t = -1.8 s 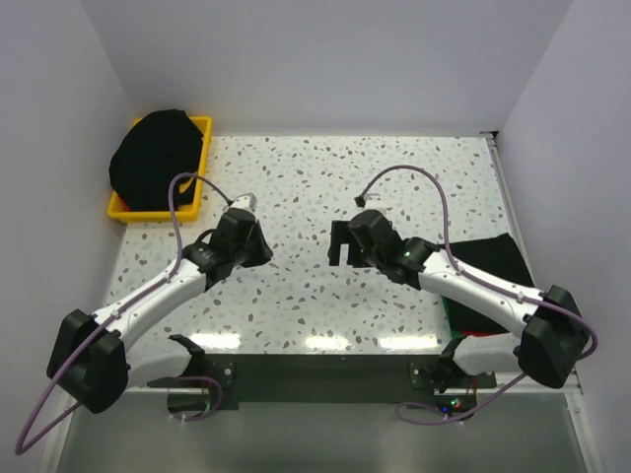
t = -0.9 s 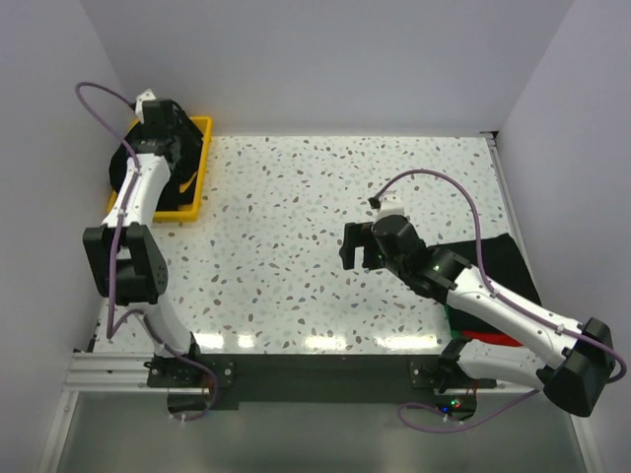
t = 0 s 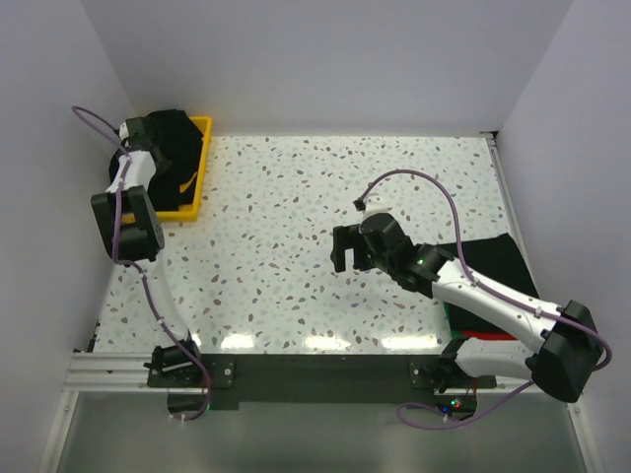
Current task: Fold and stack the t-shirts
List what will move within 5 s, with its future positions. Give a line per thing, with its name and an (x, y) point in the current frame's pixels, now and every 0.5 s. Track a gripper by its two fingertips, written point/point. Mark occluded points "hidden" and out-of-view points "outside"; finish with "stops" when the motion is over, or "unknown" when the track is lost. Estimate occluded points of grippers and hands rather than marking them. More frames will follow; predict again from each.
black t-shirt with blue star: (158, 161) (161, 160) (166, 126) (198, 122) (240, 138) (265, 159) (274, 176) (273, 183) (274, 183) (281, 166) (257, 186)
robot's left gripper: (159, 172)/(159, 172) (154, 149)/(154, 149) (144, 69)/(144, 69) (139, 3)/(139, 3) (234, 47)/(234, 47) (263, 44)/(263, 45) (280, 90)/(280, 90) (282, 96)/(282, 96) (276, 101)/(277, 101) (234, 91)/(234, 91) (143, 88)/(143, 88)
robot's right gripper: (332, 256)/(364, 249) (332, 257)/(363, 250) (331, 256)/(363, 249) (334, 248)/(366, 241) (337, 247)/(370, 241) (340, 241)/(374, 236) (330, 236)/(363, 231) (310, 223)/(337, 218) (319, 211)/(319, 211) (355, 171)/(355, 171) (388, 137)/(388, 137)

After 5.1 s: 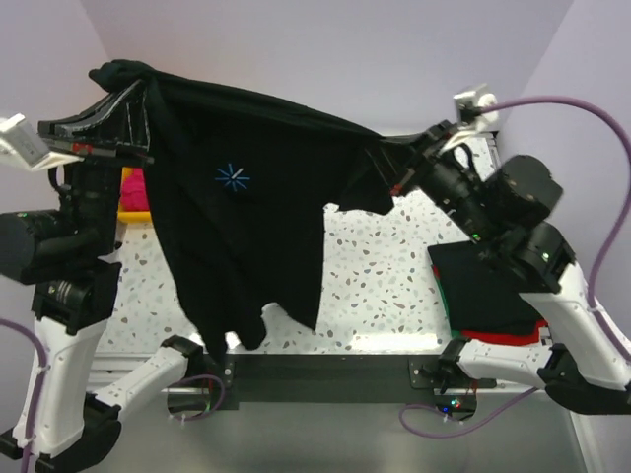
black t-shirt with blue star: (248, 195) (267, 200) (321, 206) (321, 209) (320, 216) stops
robot's left gripper: (136, 74)/(136, 74) (258, 96)/(260, 96) (290, 159)/(305, 152) (233, 203)/(243, 194) (238, 195)/(241, 192) (244, 174)/(247, 172) (241, 149)/(254, 139) (235, 139)/(248, 128) (208, 243)/(221, 226) (210, 269)/(223, 253) (212, 270)/(224, 253)
robot's right gripper: (363, 137)/(363, 137) (353, 157)/(353, 157) (412, 210)/(412, 210) (414, 201)/(414, 201) (419, 205)/(419, 205) (417, 217)/(417, 217) (415, 228)/(415, 228) (409, 234)/(409, 234) (406, 235)/(406, 235) stops

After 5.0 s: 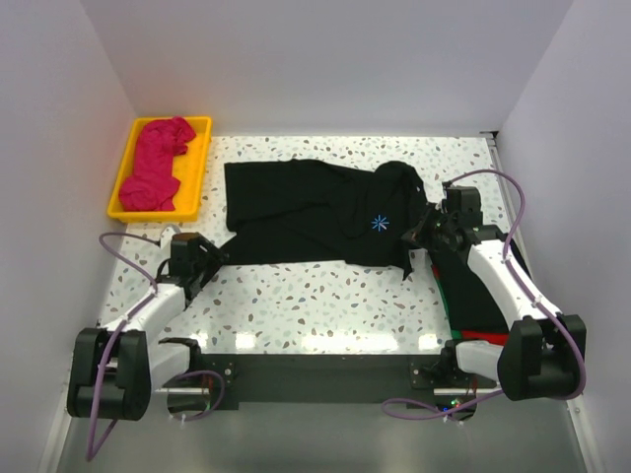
black t-shirt with blue star: (319, 214) (319, 214) (320, 214) (324, 207) (333, 219) (314, 223) (315, 154) (325, 102) (330, 176) (330, 208) (330, 206)
robot's left gripper: (212, 269)/(224, 253) (214, 261)/(219, 254) (215, 247)/(215, 247) (192, 184)/(192, 184) (146, 150)/(146, 150) (145, 117)/(145, 117) (166, 18)/(166, 18) (161, 38)/(161, 38) (205, 199)/(205, 199) (205, 252)/(205, 251) (205, 237)/(205, 237)
robot's right gripper: (404, 236)/(404, 236) (404, 236)/(404, 236) (406, 236)/(406, 236) (423, 199)/(423, 199) (475, 173)/(475, 173) (478, 150)/(478, 150) (448, 48)/(448, 48) (453, 64)/(453, 64) (423, 221)/(423, 221) (418, 282)/(418, 282) (419, 264)/(419, 264)

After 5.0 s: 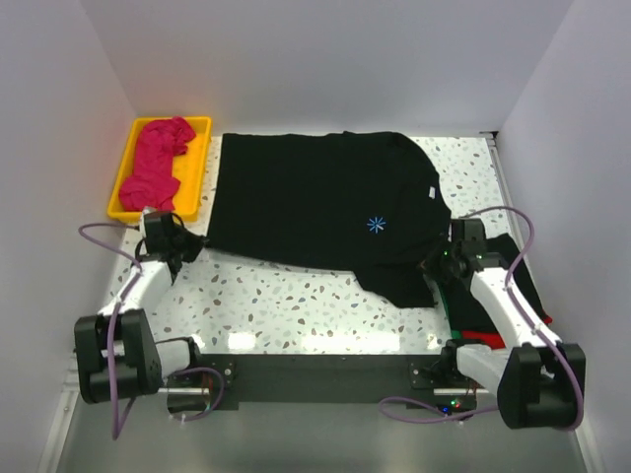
black t-shirt with blue star: (330, 206) (330, 199) (329, 192) stops
robot's left gripper: (205, 240)/(205, 240) (216, 204)/(216, 204) (219, 200)/(219, 200) (217, 202)/(218, 202) (217, 202)/(217, 201) (217, 201)/(226, 186) (224, 195)/(235, 181) (217, 207)/(232, 196) (217, 216)/(233, 206) stops
robot's right gripper: (419, 266)/(419, 266) (410, 227)/(410, 227) (410, 217)/(410, 217) (417, 214)/(417, 214) (416, 215)/(416, 215) (411, 193)/(422, 205) (407, 224)/(420, 236) (393, 247)/(404, 258) (399, 241)/(407, 252) (401, 238)/(405, 244) (400, 227)/(400, 227)

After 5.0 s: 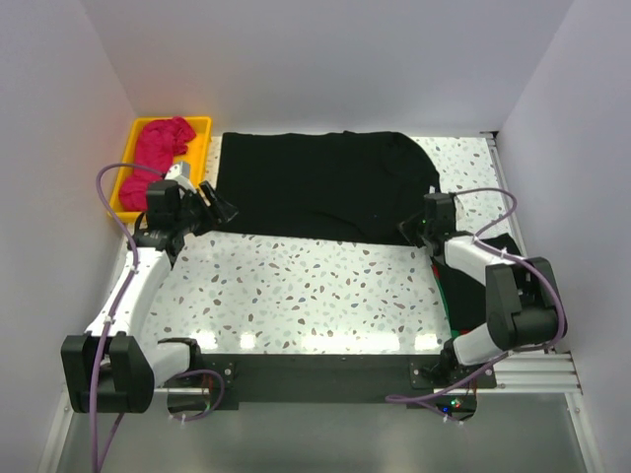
black t-shirt with blue star: (328, 187) (328, 187) (328, 187) (328, 187) (328, 187) (328, 188) (320, 202) (316, 215) (314, 224) stops
robot's left gripper: (219, 218)/(235, 209) (220, 219)/(236, 209) (221, 220)/(237, 210) (225, 223)/(240, 213) (248, 201)/(259, 189) (257, 211)/(266, 201) (246, 231)/(254, 219) (243, 249)/(251, 237) (237, 257)/(247, 245) (230, 176)/(242, 164) (215, 252)/(228, 237)
robot's right gripper: (399, 225)/(399, 225) (392, 190)/(392, 190) (385, 178)/(385, 178) (376, 167)/(386, 176) (381, 179)/(394, 189) (392, 215)/(405, 225) (395, 223)/(409, 235) (401, 251)/(415, 264) (399, 257)/(415, 271) (391, 161)/(407, 172) (404, 239)/(420, 251)

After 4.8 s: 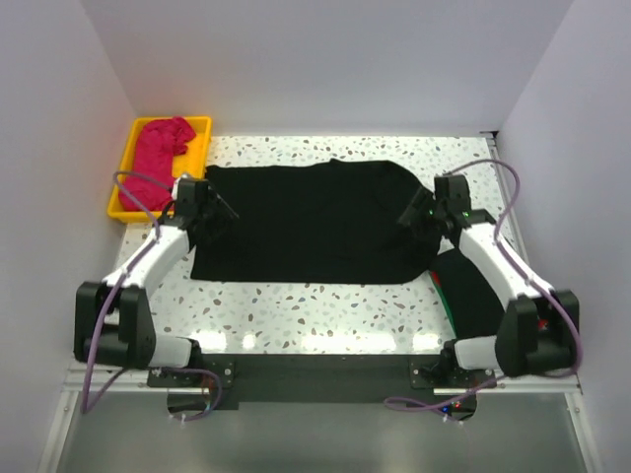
black t-shirt with blue star: (314, 224) (314, 224) (314, 224) (314, 222) (314, 210) (313, 190) (318, 186) (324, 174) (334, 91) (322, 140) (330, 186)
robot's left gripper: (222, 229)/(235, 215) (206, 281)/(218, 265) (197, 285)/(208, 269) (196, 282)/(205, 267) (204, 271)/(204, 270) (184, 176)/(184, 176) (149, 133)/(149, 133) (183, 102)/(183, 102) (186, 36)/(186, 36) (209, 139)/(209, 139) (218, 218)/(218, 218)
robot's right gripper: (398, 221)/(414, 232) (404, 269)/(418, 281) (410, 270)/(423, 282) (410, 264)/(421, 274) (413, 260)/(413, 260) (431, 186)/(431, 186) (472, 143)/(472, 143) (449, 100)/(449, 100) (454, 38)/(454, 38) (431, 151)/(431, 151) (422, 237)/(422, 237)

